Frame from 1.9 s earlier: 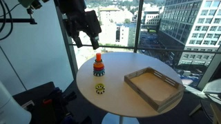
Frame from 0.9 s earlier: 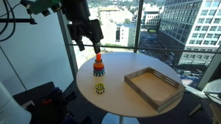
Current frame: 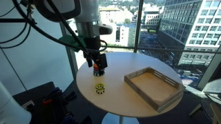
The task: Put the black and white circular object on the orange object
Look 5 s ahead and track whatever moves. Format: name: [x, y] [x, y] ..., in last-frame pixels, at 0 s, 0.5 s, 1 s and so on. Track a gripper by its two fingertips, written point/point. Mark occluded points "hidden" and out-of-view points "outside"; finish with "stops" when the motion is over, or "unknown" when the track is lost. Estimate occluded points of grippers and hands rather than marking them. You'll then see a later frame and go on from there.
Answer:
gripper: [101, 75]/[91, 68] [101, 80]/[93, 72] [102, 80]/[94, 73] [100, 85]/[93, 77] [101, 88]/[94, 80] [103, 90]/[97, 82] [104, 94]/[98, 85] [103, 95]/[97, 87] [102, 94]/[98, 88] [102, 94]/[98, 88] [102, 92]/[98, 86]

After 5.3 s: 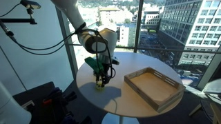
black and white striped ring: [100, 85] [99, 73] [98, 63] [96, 57] [96, 53] [97, 51] [99, 52] [99, 53] stops
gripper: [102, 87]/[97, 82] [103, 76]/[97, 72] [101, 65]/[95, 62] [98, 58]/[92, 55] [97, 53]/[91, 51] [100, 53]/[94, 51] [102, 53]/[96, 52] [102, 54]/[97, 52] stops

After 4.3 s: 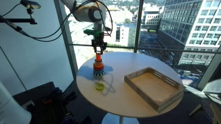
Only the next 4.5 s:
black and white striped ring: [99, 53] [99, 54] [99, 55] [98, 57] [98, 60] stops
gripper: [101, 55]/[96, 53] [101, 55]/[95, 53] [101, 56]/[96, 54] [101, 57]/[95, 56] [101, 59]/[93, 57] [99, 60]/[91, 58] [98, 55]/[90, 53] [97, 53]/[90, 51] [96, 50]/[90, 48] [95, 48]/[89, 44]

